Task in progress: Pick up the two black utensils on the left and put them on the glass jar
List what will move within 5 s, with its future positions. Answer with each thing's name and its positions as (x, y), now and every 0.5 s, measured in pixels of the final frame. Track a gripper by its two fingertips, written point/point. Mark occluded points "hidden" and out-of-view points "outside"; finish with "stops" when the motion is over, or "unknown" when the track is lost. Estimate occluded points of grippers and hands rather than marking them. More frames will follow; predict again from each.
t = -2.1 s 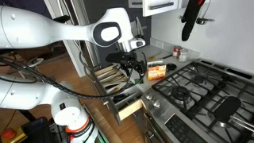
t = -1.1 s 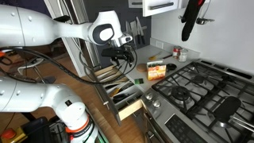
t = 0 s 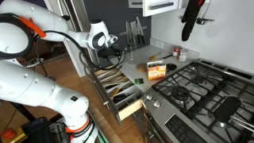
gripper: (119, 60)/(109, 61) (118, 61)/(109, 62) (120, 65)/(112, 66) (126, 67)/(118, 69) (127, 65)/(119, 67) (127, 65)/(119, 67) (125, 65)/(117, 66) (126, 67)/(118, 67) (125, 67)/(117, 68) (124, 68)/(119, 68) (124, 68)/(122, 68)

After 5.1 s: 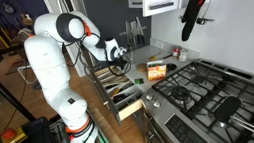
thin black utensil: (123, 67) (120, 64) (118, 62) (116, 59) (117, 52) (119, 45) (125, 42) (129, 44) (131, 46) (131, 48) (131, 50)
gripper: (124, 68)/(123, 68) (123, 68)/(121, 68) (117, 67)/(116, 67) (116, 65)/(115, 65) (116, 57)/(115, 58) (120, 45)/(118, 46) (127, 41)/(126, 42) (130, 44)/(128, 45) (131, 46)/(130, 47) (132, 48)/(131, 48) (133, 46)/(130, 49)

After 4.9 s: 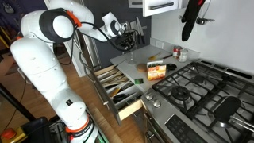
thin black utensil: (131, 49) (131, 53) stops
gripper: (133, 47)/(130, 48) (133, 42)/(127, 47) (123, 43)/(114, 47) (115, 47)/(106, 49) (114, 50)/(105, 51) (112, 59)/(104, 58) (115, 63)/(107, 62) (119, 64)/(112, 63) (120, 65)/(115, 64) (121, 66)/(115, 65) (119, 66)/(118, 66)

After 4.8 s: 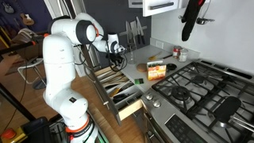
thin black utensil: (119, 64) (120, 64) (117, 61) (114, 57) (112, 53) (112, 50) (117, 47) (122, 44) (126, 43) (128, 44) (129, 46)
gripper: (120, 66)/(117, 66) (119, 66)/(118, 66) (117, 62)/(115, 62) (110, 57)/(109, 57) (110, 52)/(109, 52) (113, 49)/(112, 49) (120, 42)/(119, 42) (123, 42)/(122, 43) (126, 42)/(124, 43) (128, 44)/(127, 45) (130, 46)/(129, 46)

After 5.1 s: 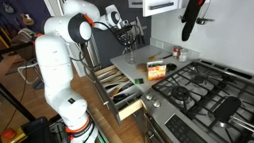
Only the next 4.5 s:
thin black utensil: (129, 46) (130, 47) (130, 47) (130, 47) (130, 49) (131, 55) stops
gripper: (130, 46)/(129, 46) (130, 46)/(129, 47) (130, 46)/(129, 47) (131, 46)/(129, 47) (132, 46)/(128, 47) (133, 43)/(126, 46) (134, 42)/(126, 45) (131, 37)/(122, 39) (123, 34)/(115, 34) (118, 35)/(112, 32)

